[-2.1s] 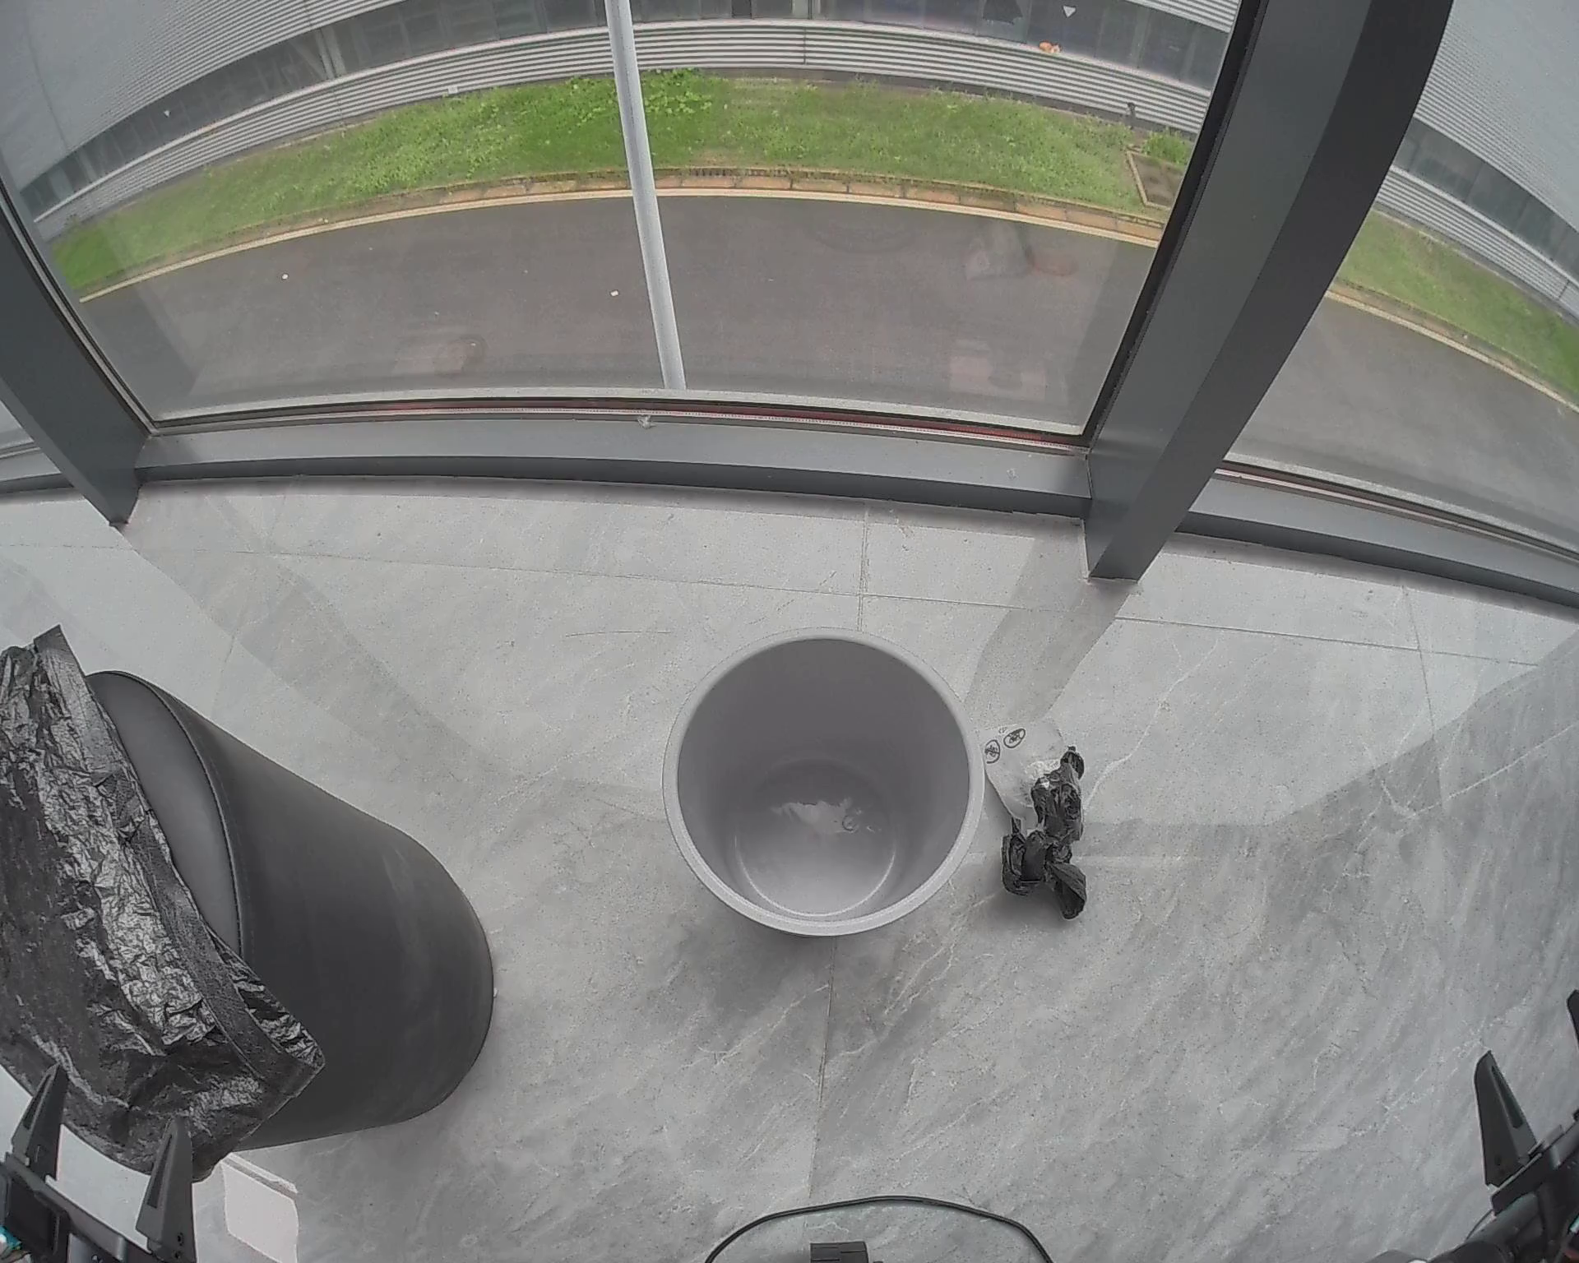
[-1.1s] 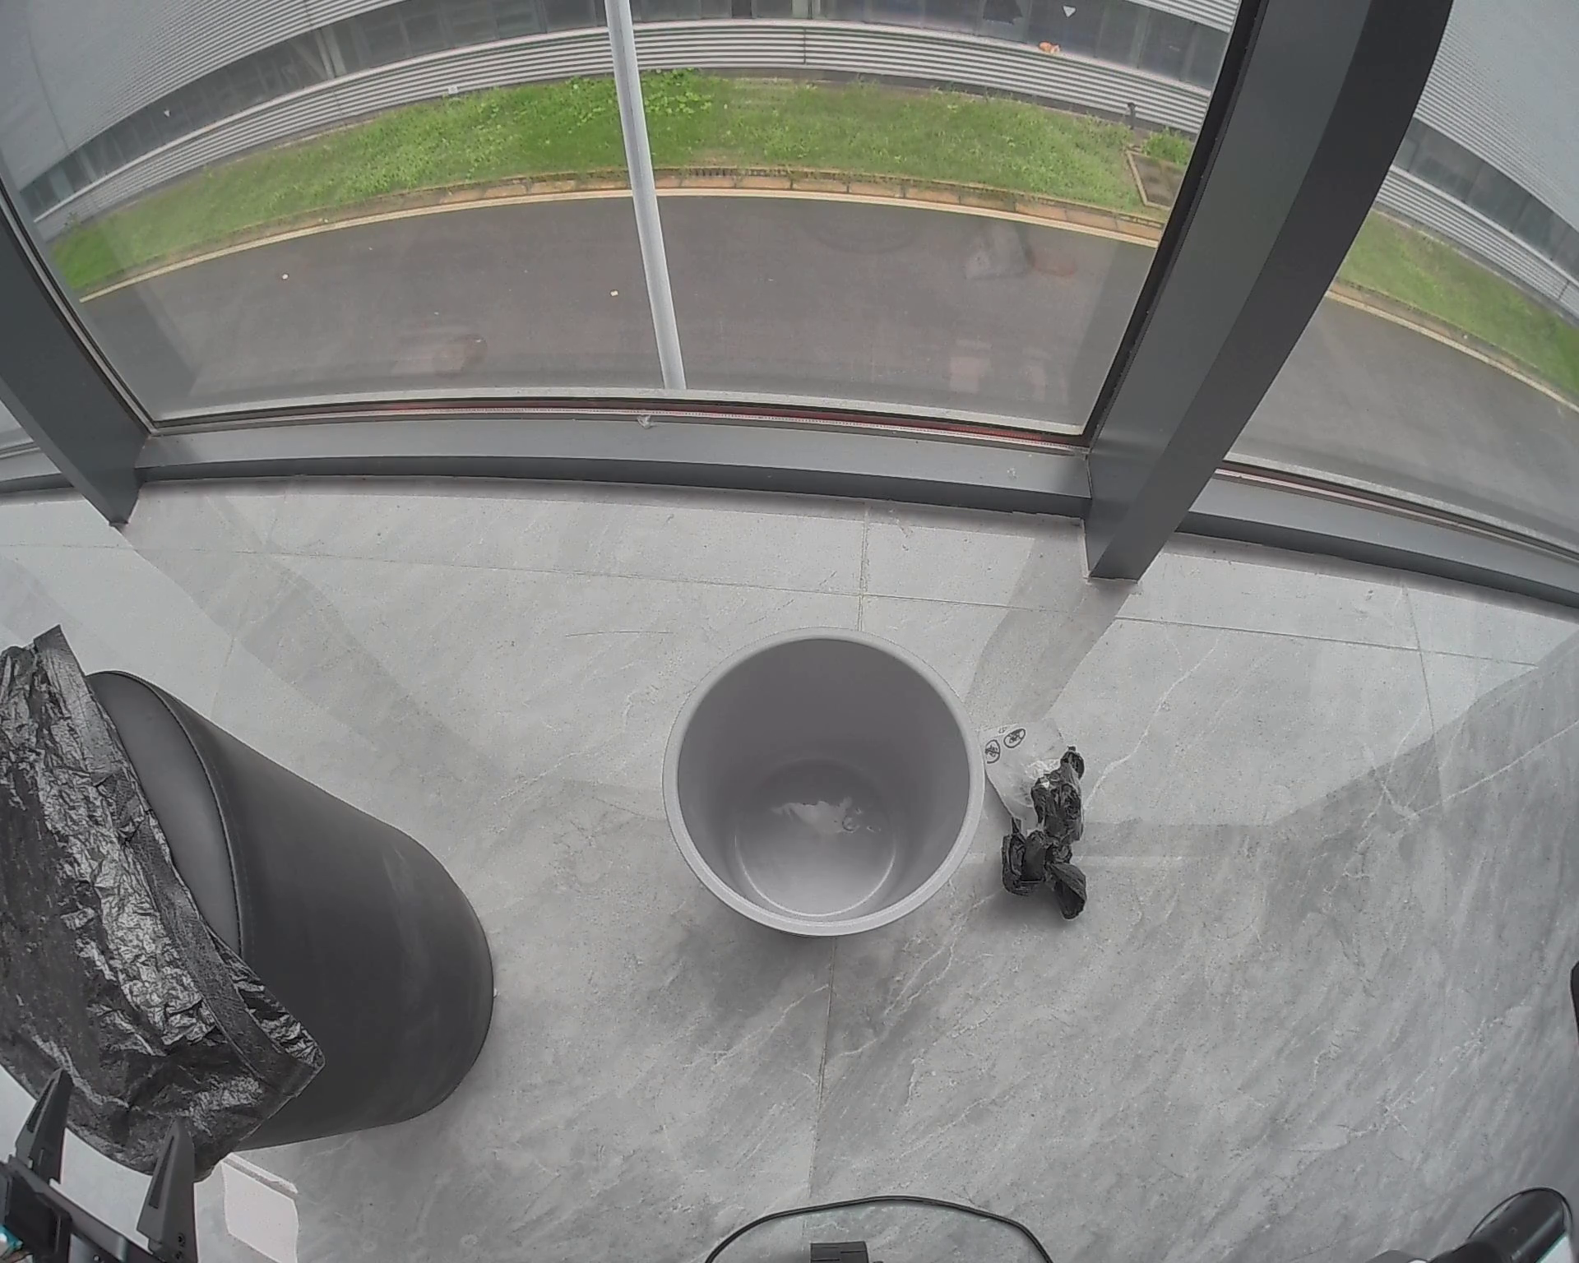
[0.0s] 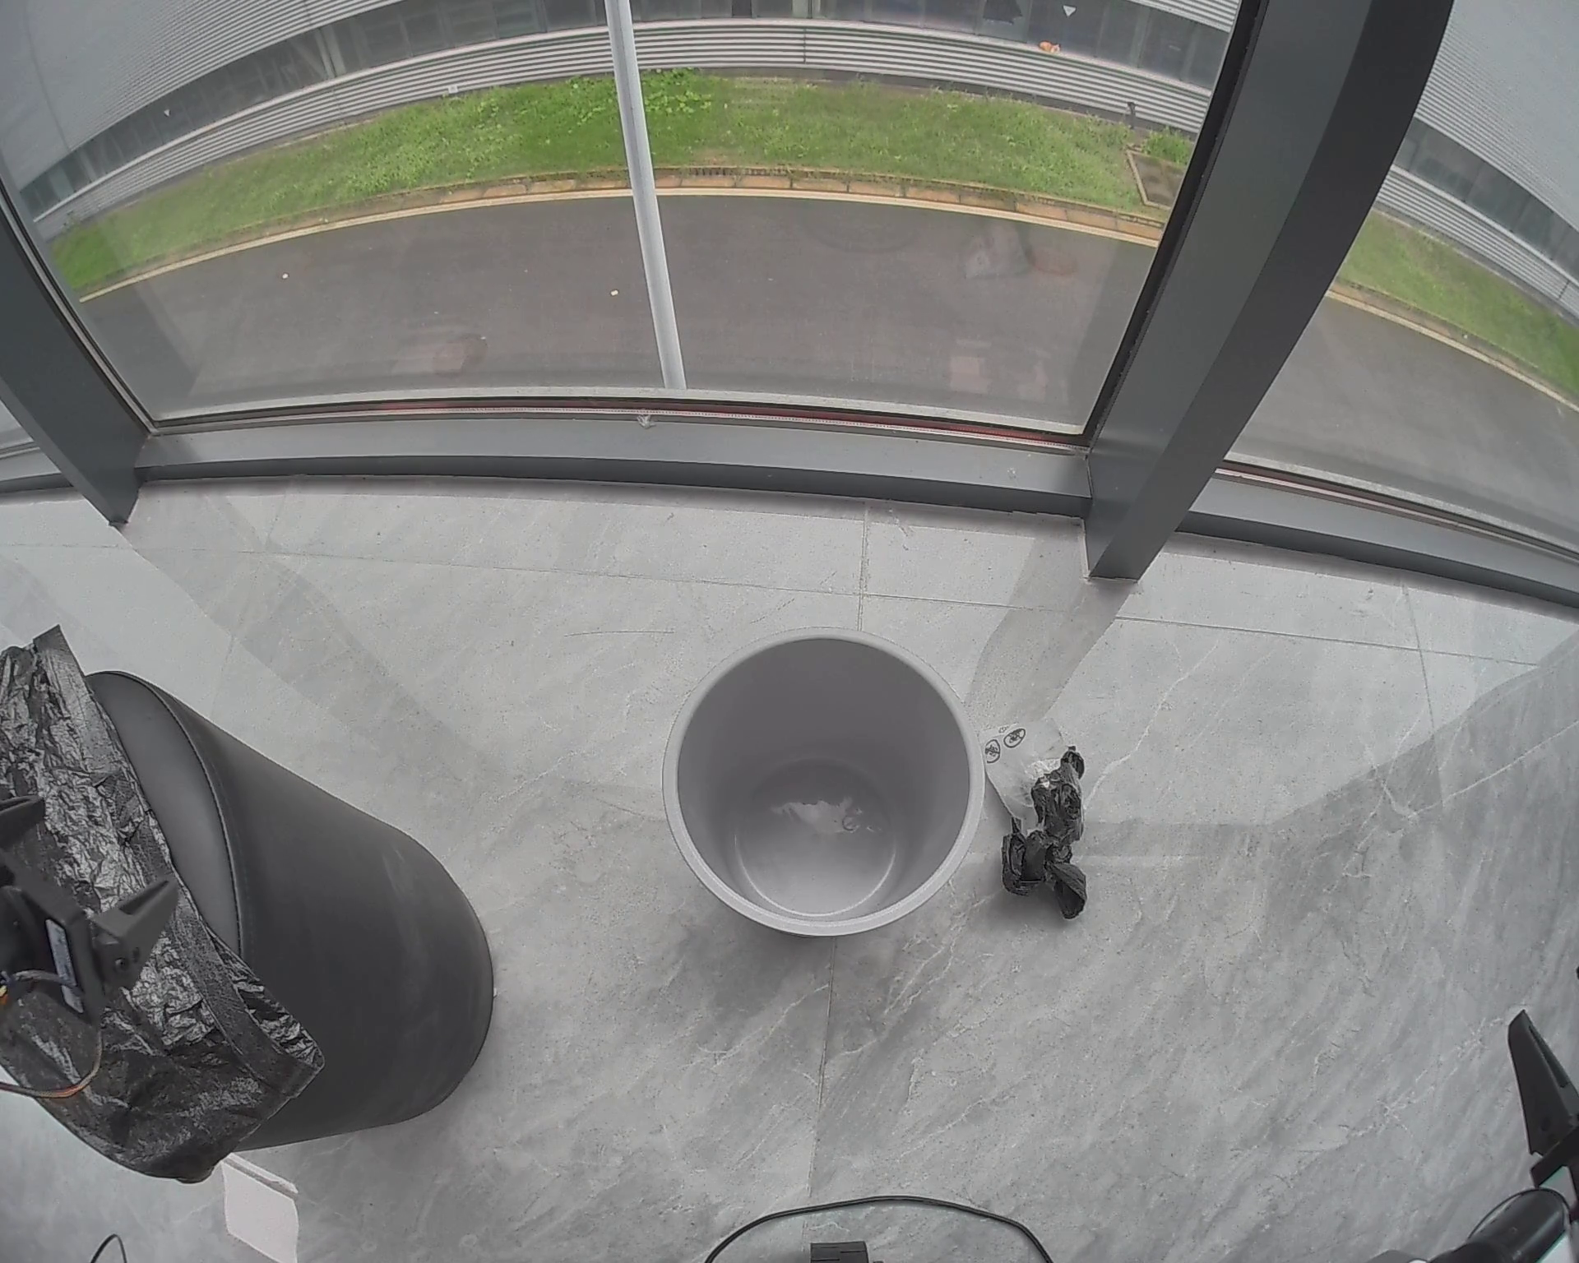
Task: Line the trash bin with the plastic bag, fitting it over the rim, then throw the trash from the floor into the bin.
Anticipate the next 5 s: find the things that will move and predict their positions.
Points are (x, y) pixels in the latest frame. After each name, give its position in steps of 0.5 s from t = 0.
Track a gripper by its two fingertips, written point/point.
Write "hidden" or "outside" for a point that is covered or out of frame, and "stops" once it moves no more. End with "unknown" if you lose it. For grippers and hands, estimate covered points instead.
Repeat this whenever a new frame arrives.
black plastic bin bag: (118, 932) (118, 932) (118, 932) (114, 928) (110, 924) (109, 923) (107, 923) (103, 915) (120, 852) (262, 683) (449, 567)
robot's left gripper: (53, 809)/(176, 883) (98, 807)/(244, 860) (135, 915)/(286, 985) (146, 946)/(295, 1019) (114, 971)/(257, 1048) (125, 988)/(267, 1067) (143, 992)/(282, 1074) (207, 1034)/(213, 1038) (164, 861)/(172, 864) (234, 320)/(242, 320) (520, 246)/(533, 244)
robot's right gripper: (1526, 1015)/outside (1517, 1022)/(1577, 974) (1512, 1027)/(1575, 979) (1513, 1027)/(1575, 979) (1514, 1028)/(1576, 979) (1514, 1028)/(1575, 979) (1510, 1031)/(1573, 982) (1518, 1025)/(1577, 975) outside (1447, 591)/(1490, 593) (1251, 558)/(1315, 586)

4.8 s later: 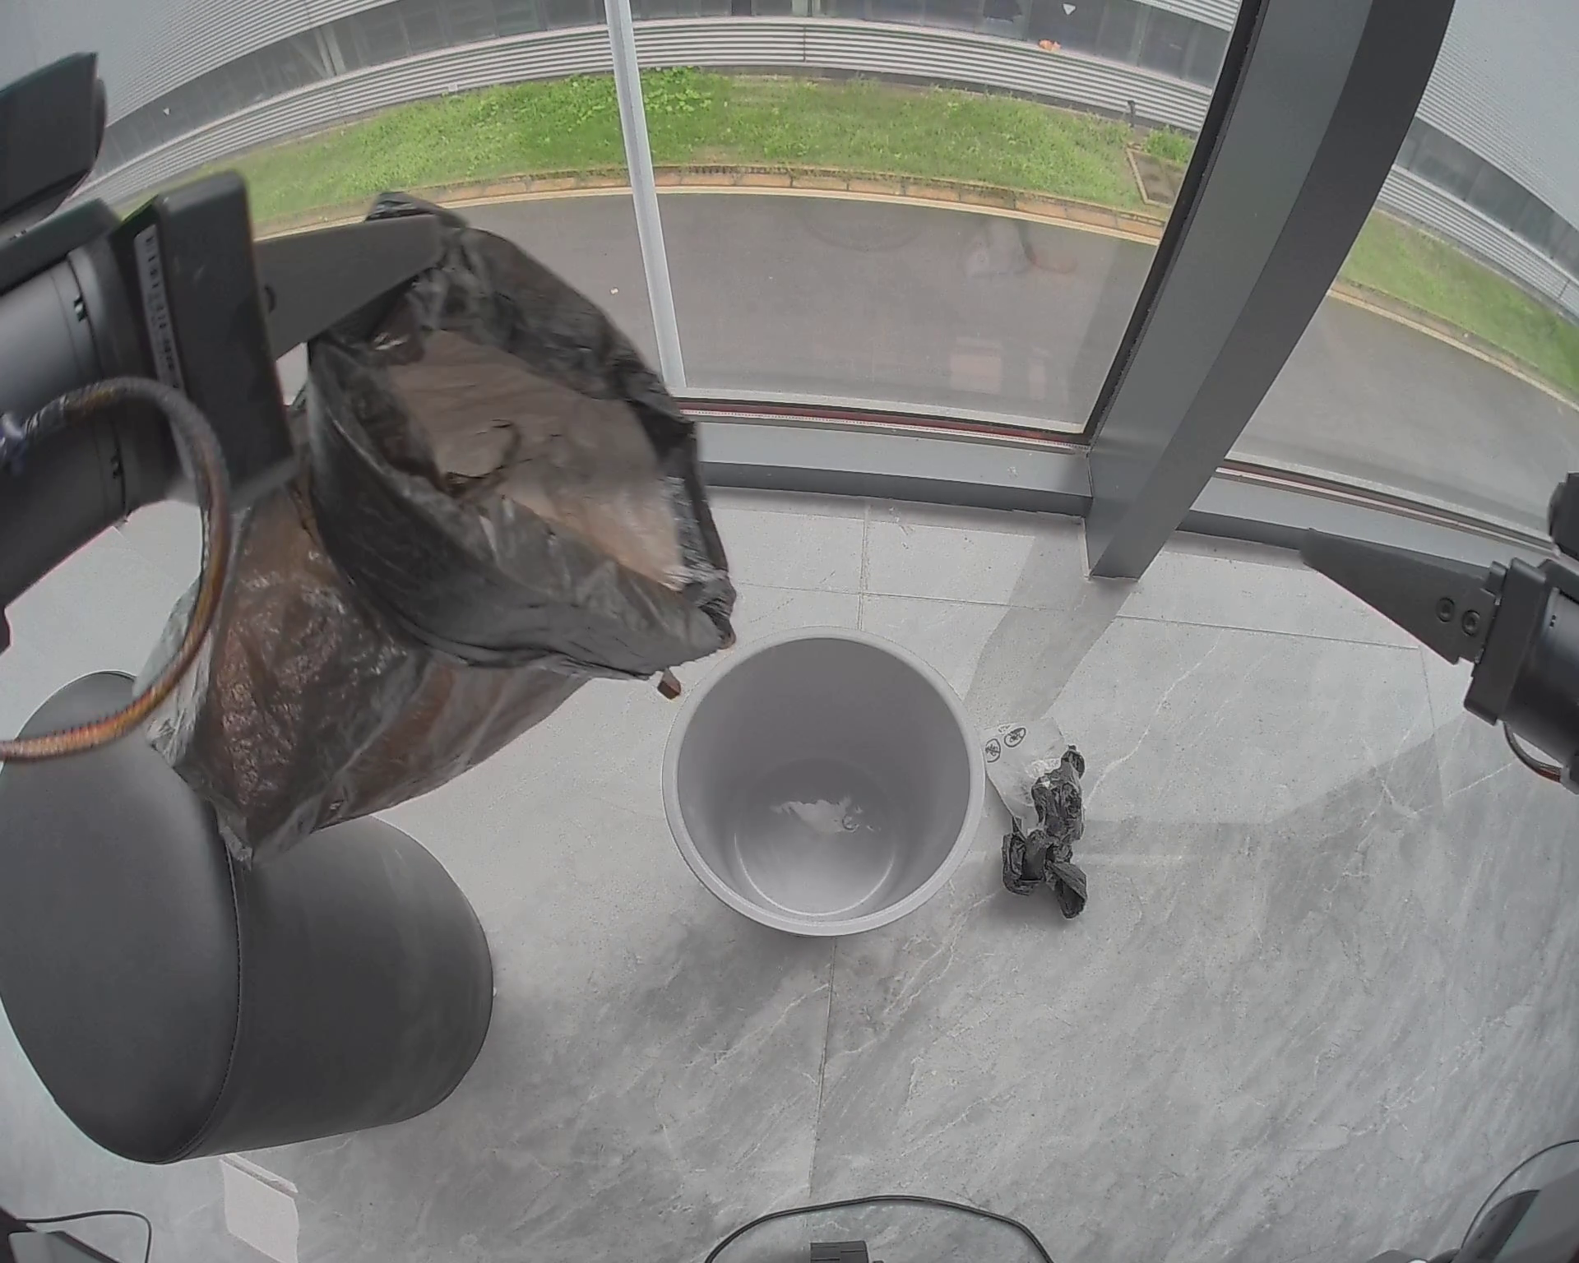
black plastic bin bag: (432, 543) (475, 604) (519, 666) (563, 728) (539, 708) (515, 689) (528, 702) (646, 769) (786, 760) (844, 763) (861, 818)
robot's left gripper: (445, 234)/(456, 232) (558, 219)/(572, 216) (633, 226)/(648, 222) (617, 403)/(628, 407) (569, 369)/(577, 370) (566, 364)/(574, 365) (566, 389)/(574, 391) (516, 615)/(521, 617) (530, 654)/(533, 650) (650, 634)/(654, 628) (684, 736)/(688, 732)
robot's right gripper: (1314, 541)/(1368, 566) (1145, 631)/(1226, 641) (900, 613)/(1017, 616) (810, 639)/(935, 637) (797, 701)/(926, 690) (772, 722)/(903, 705) (844, 731)/(851, 730) (945, 748)/(952, 746) (1082, 676)/(1088, 675) (1088, 619)/(1095, 618) (1103, 710)/(1110, 709)

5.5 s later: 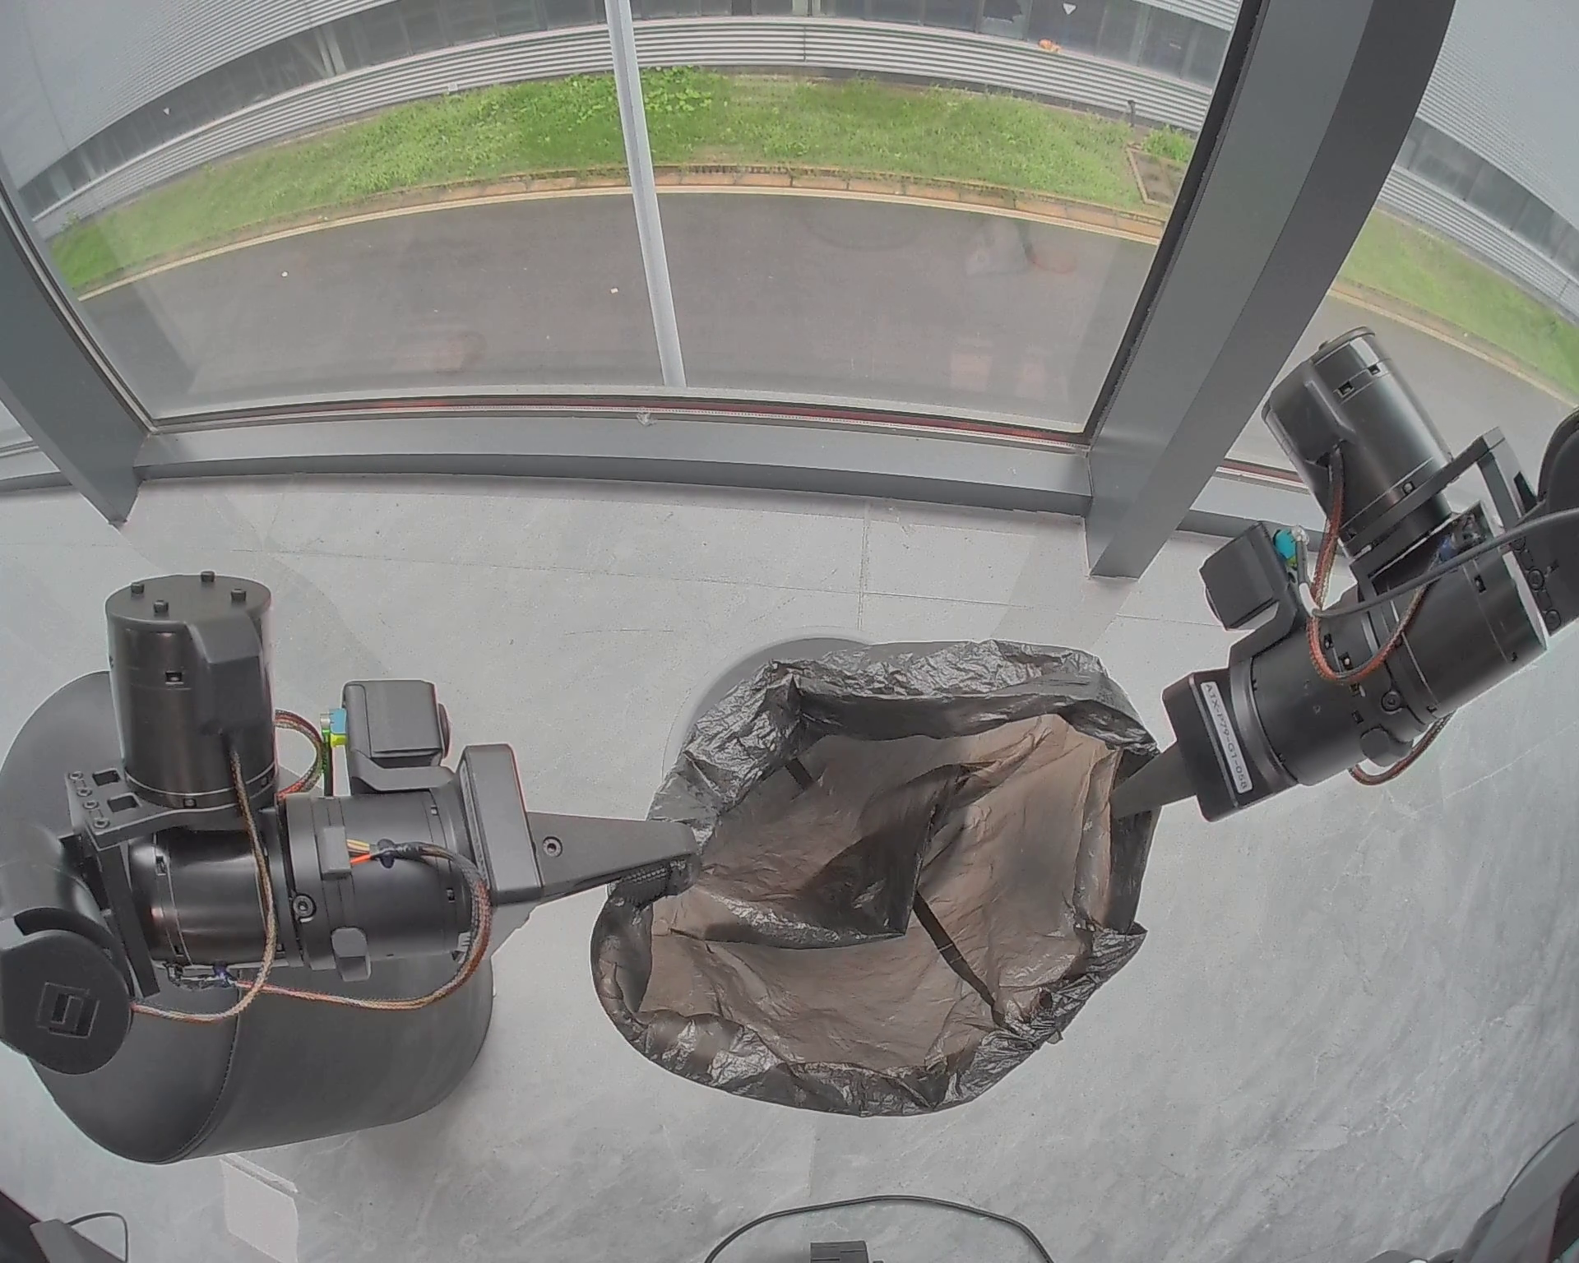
black plastic bin bag: (878, 873) (839, 809) (809, 802) (816, 810) (823, 817) (824, 813) (824, 806) (824, 800) stops
robot's left gripper: (690, 850)/(694, 847) (709, 794)/(713, 790) (697, 748)/(700, 744) (698, 762)/(701, 759) (692, 763)/(696, 760) (690, 736)/(693, 733) (680, 737)/(684, 733) (676, 730)/(679, 727) (680, 709)/(683, 705) stops
robot's right gripper: (1117, 803)/(1123, 802) (1014, 755)/(1020, 754) (949, 760)/(955, 759) (967, 777)/(973, 776) (1005, 801)/(1011, 801) (1020, 789)/(1026, 789) (1006, 780)/(1030, 778) (953, 681)/(1060, 671) (799, 706)/(904, 649) (776, 750)/(878, 692) (849, 699)/(854, 697)

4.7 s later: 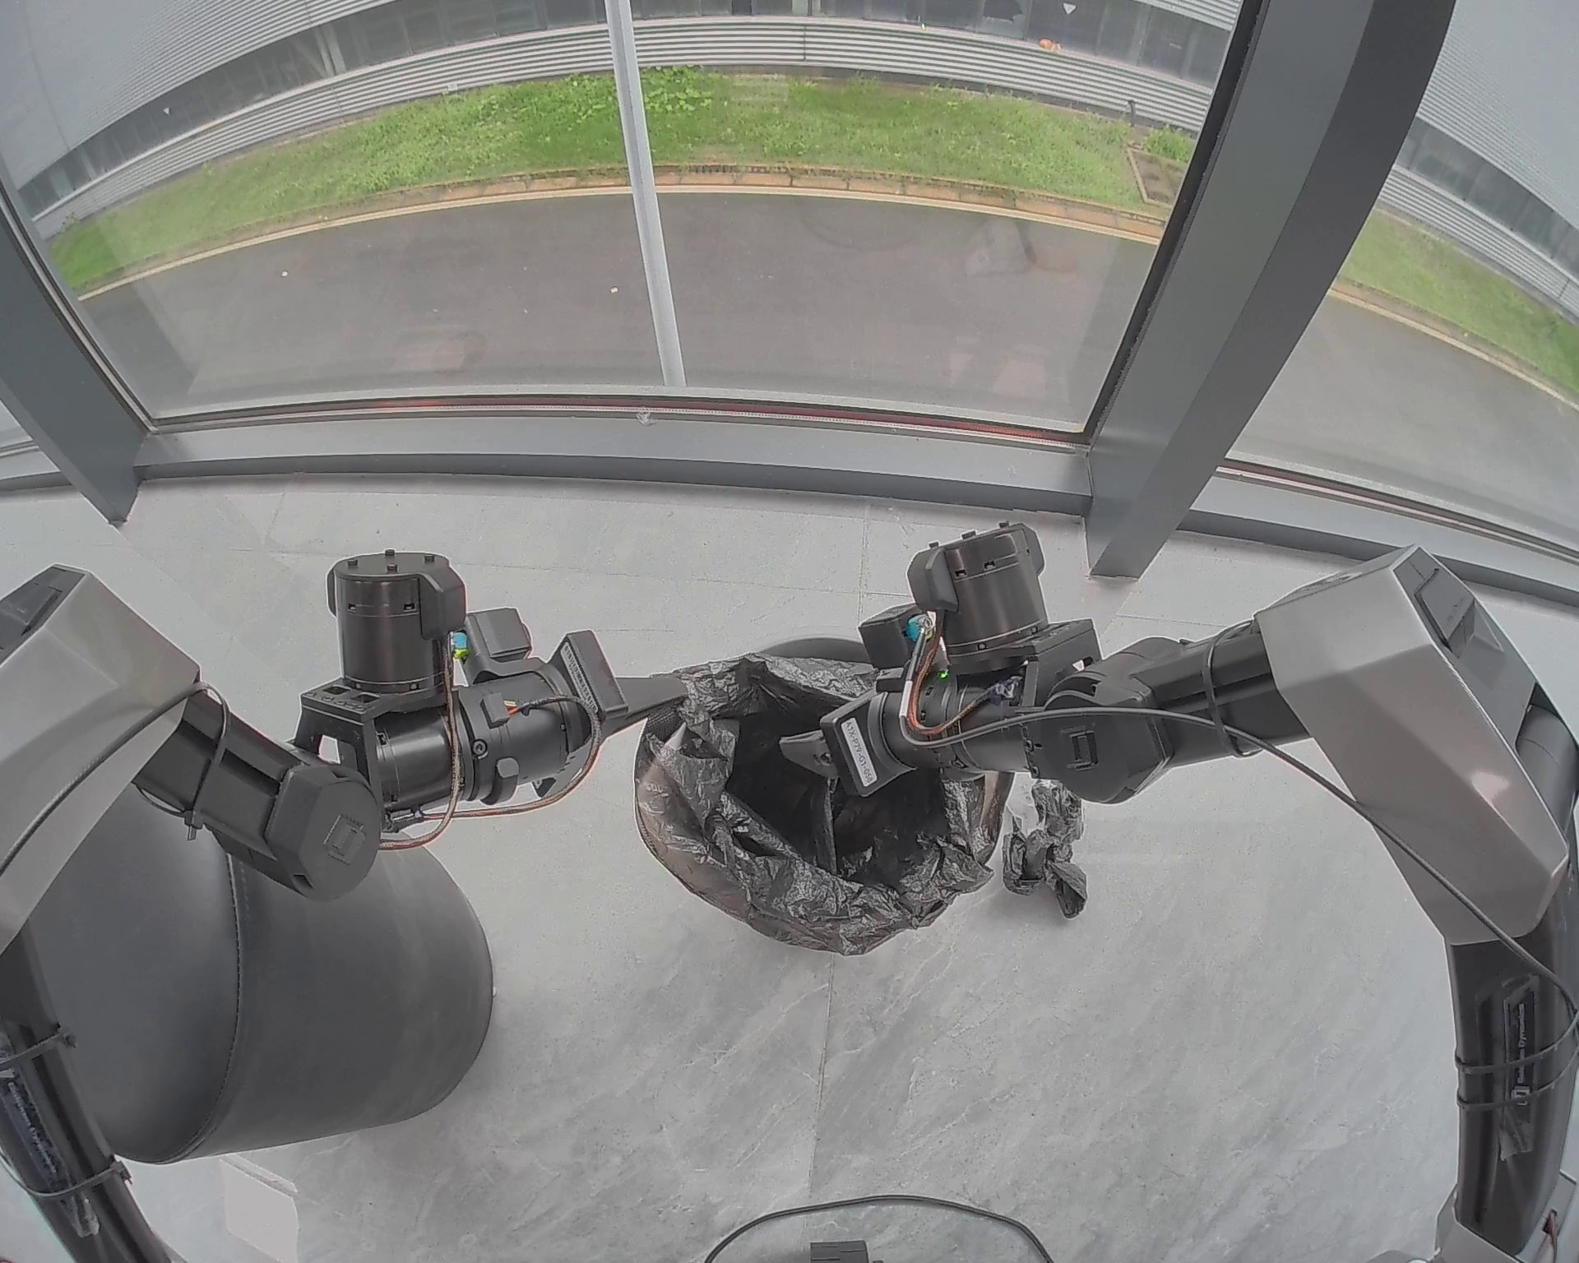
black plastic bin bag: (824, 797) (814, 789) (805, 778) (807, 768) (811, 760) stops
robot's left gripper: (682, 697)/(685, 694) (663, 706)/(667, 703) (649, 711)/(653, 709) (652, 703)/(656, 701) (634, 693)/(638, 691) (630, 713)/(634, 710) (629, 716)/(633, 714) (628, 714)/(632, 712) (616, 690)/(620, 688) (655, 646)/(659, 643) (704, 710)/(709, 709)
robot's right gripper: (791, 746)/(870, 701) (866, 674)/(871, 671) (869, 644)/(874, 643) (895, 610)/(900, 609) (894, 599)/(899, 597) (891, 605)/(896, 603) (895, 610)/(901, 608) (835, 572)/(943, 544) (819, 618)/(925, 586) (833, 630)/(940, 605) (855, 617)/(965, 600)

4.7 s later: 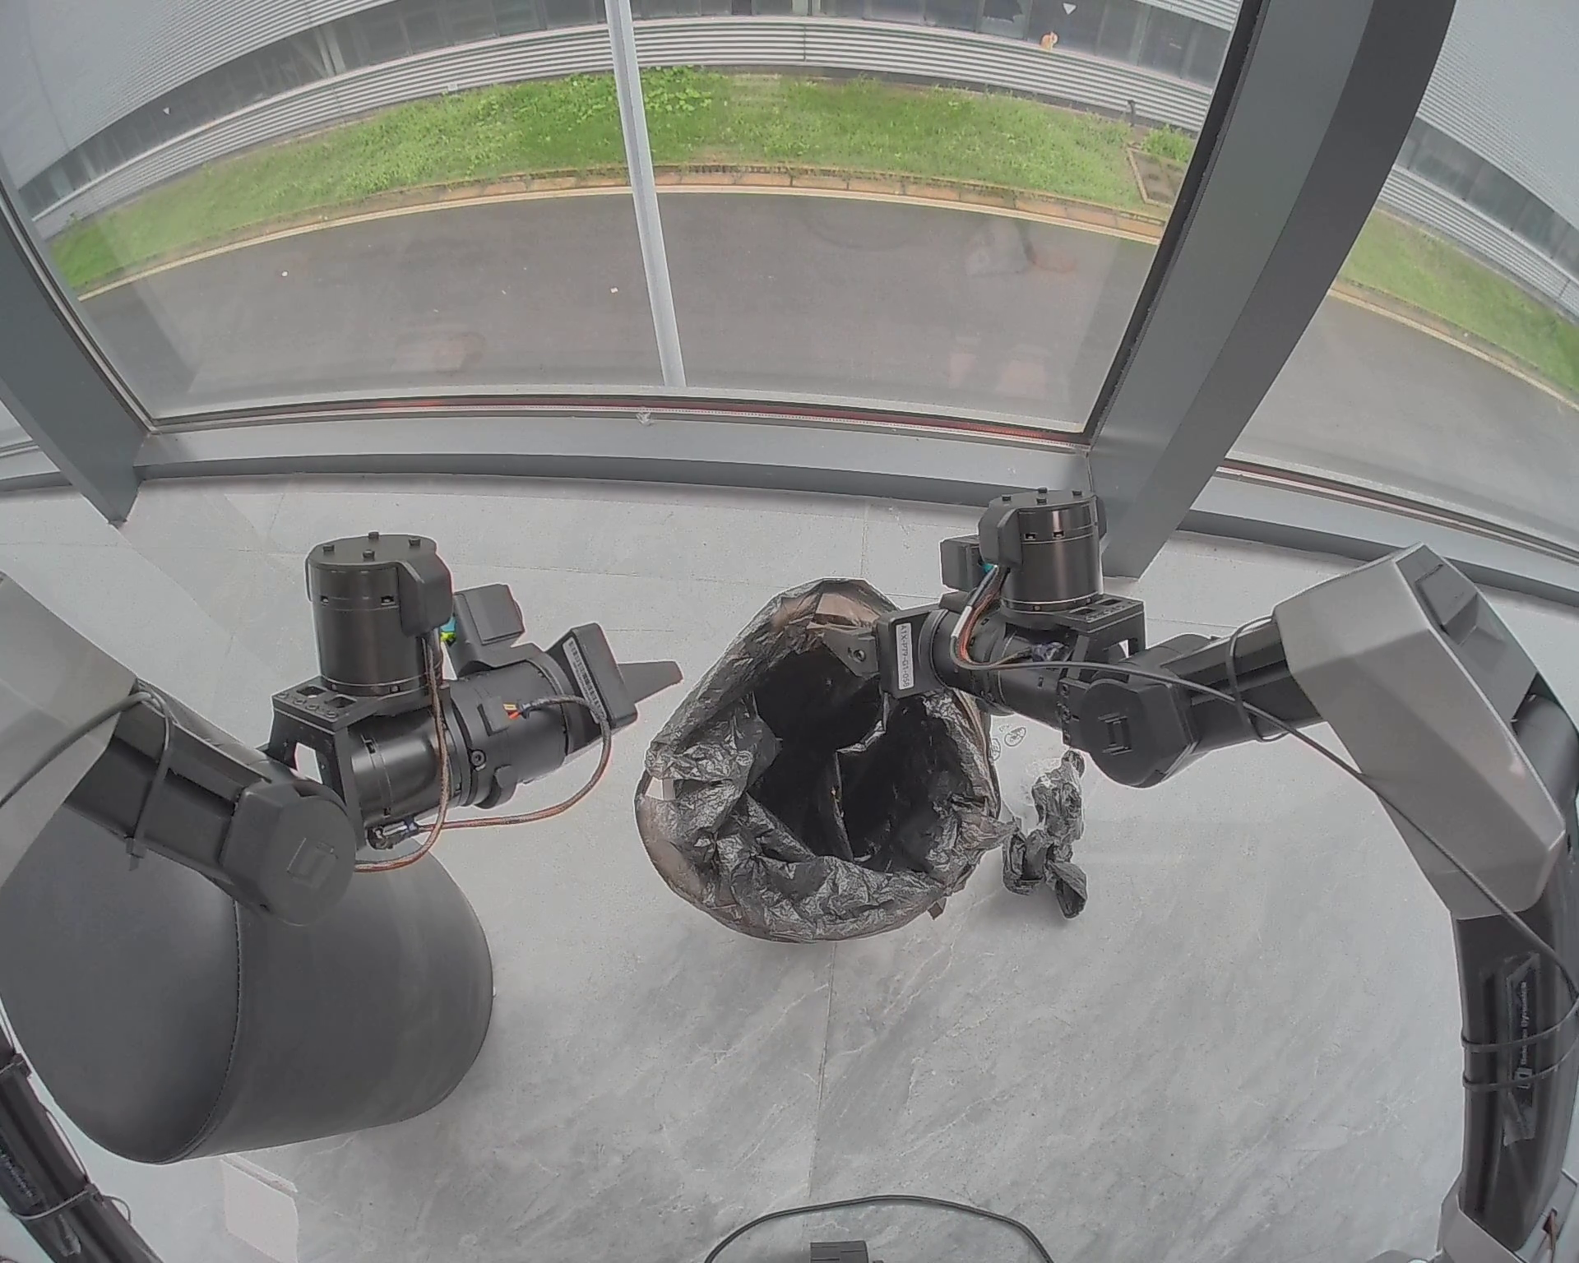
robot's left gripper: (676, 679)/(680, 676) (717, 712)/(721, 712) (698, 719)/(703, 718) (663, 721)/(667, 720) (645, 700)/(649, 699) (619, 709)/(623, 706) (601, 726)/(605, 723) (603, 735)/(607, 733) (605, 742)/(609, 739) stops
robot's right gripper: (834, 634)/(943, 612) (889, 589)/(999, 577) (935, 590)/(1041, 585) (946, 591)/(1051, 589) (994, 620)/(1096, 620) (1028, 712)/(1121, 706) (1016, 790)/(1104, 780) (1017, 785)/(1103, 777) (1015, 790)/(1099, 784) (1018, 796)/(1101, 790) (1059, 799)/(1065, 799)

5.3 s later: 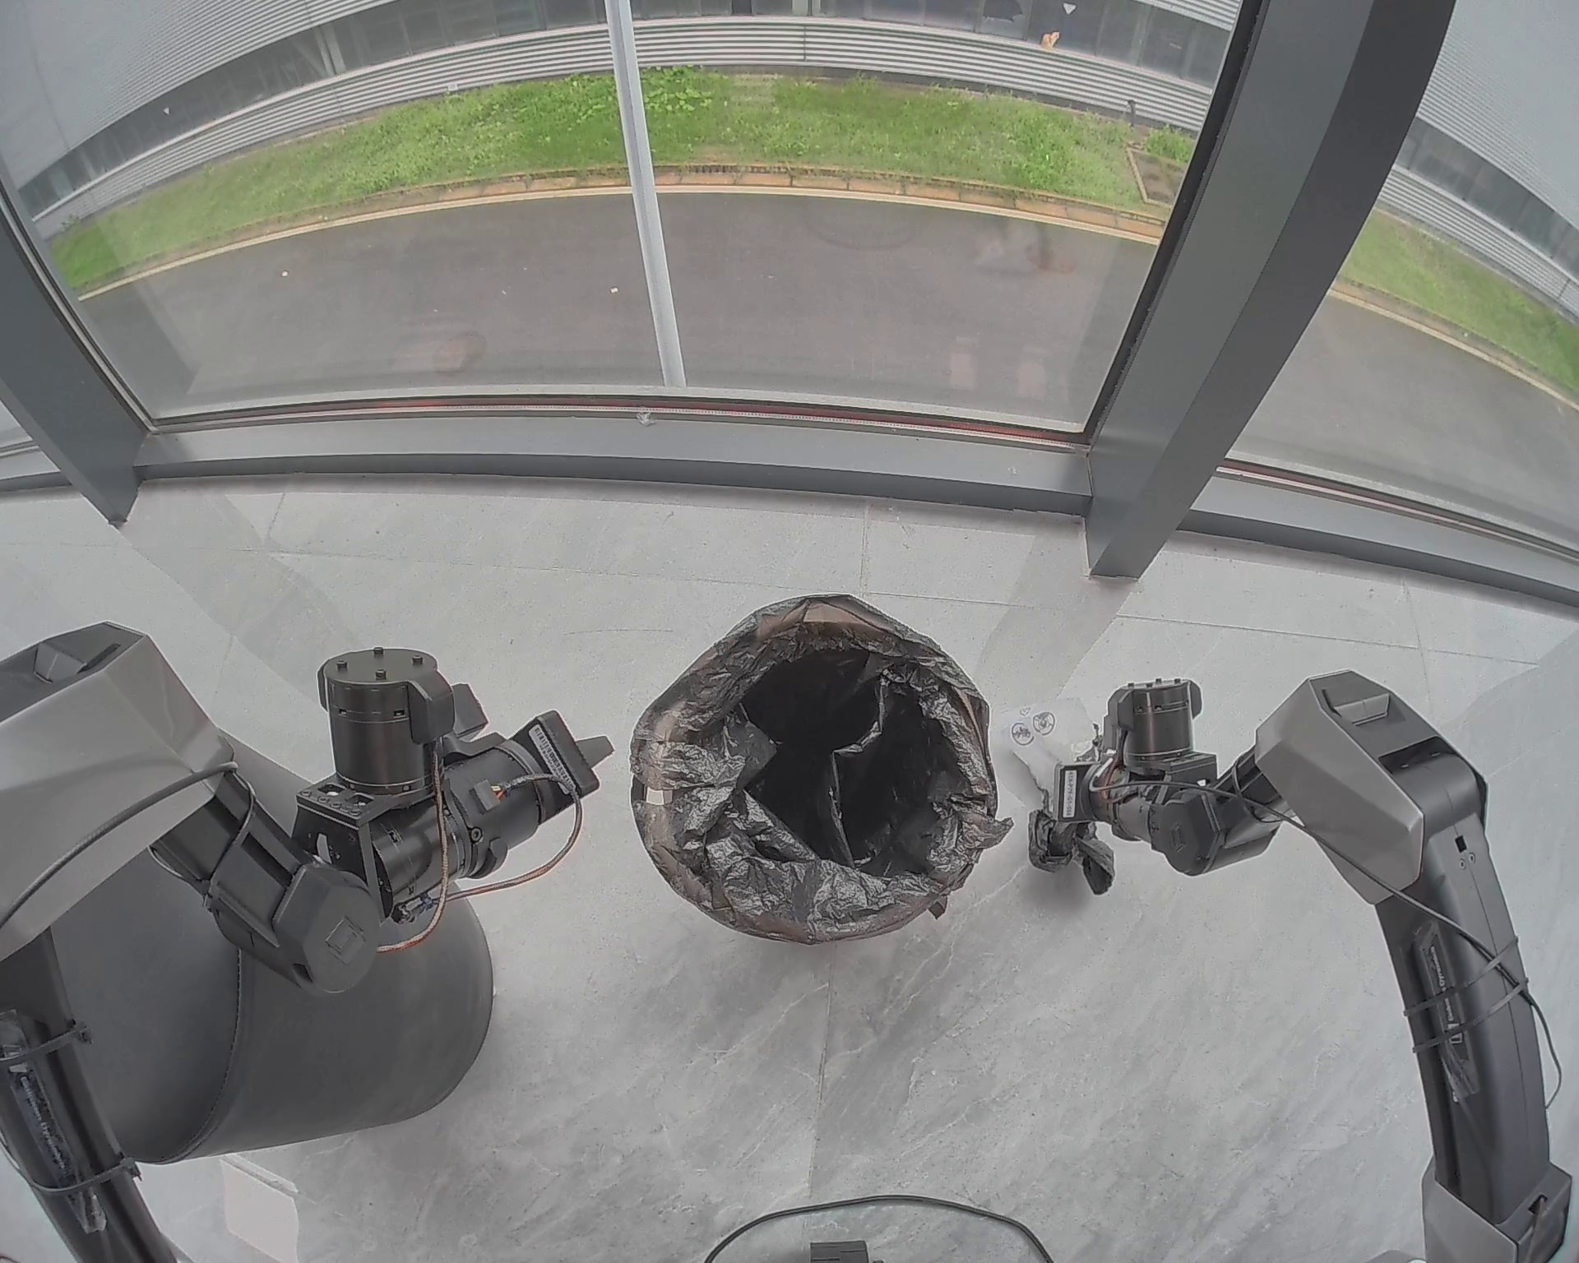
crumpled black plastic scrap: (1073, 817) (1003, 744) (933, 671) (846, 799) (864, 809) (870, 812) stops
translucent printed plastic wrapper: (1054, 752) (965, 636) (876, 520) (791, 682) (819, 735) (815, 746) stops
robot's left gripper: (608, 752)/(611, 749) (603, 742)/(607, 739) (606, 742)/(610, 739) (606, 741)/(610, 739) (609, 747)/(613, 744) (611, 750)/(615, 747) (610, 747)/(614, 744) (527, 676)/(533, 676) (243, 729)/(249, 730) (172, 803)/(177, 803) (120, 984)/(125, 985)
robot's right gripper: (1074, 779)/(1080, 778) (1090, 617)/(1098, 617) (925, 583)/(935, 582) (816, 762)/(825, 759) (859, 772)/(867, 770) (832, 763)/(904, 748) (775, 670)/(900, 649) (1024, 487)/(1166, 475) (1440, 573)/(1548, 559) (1475, 707)/(1569, 705) outside

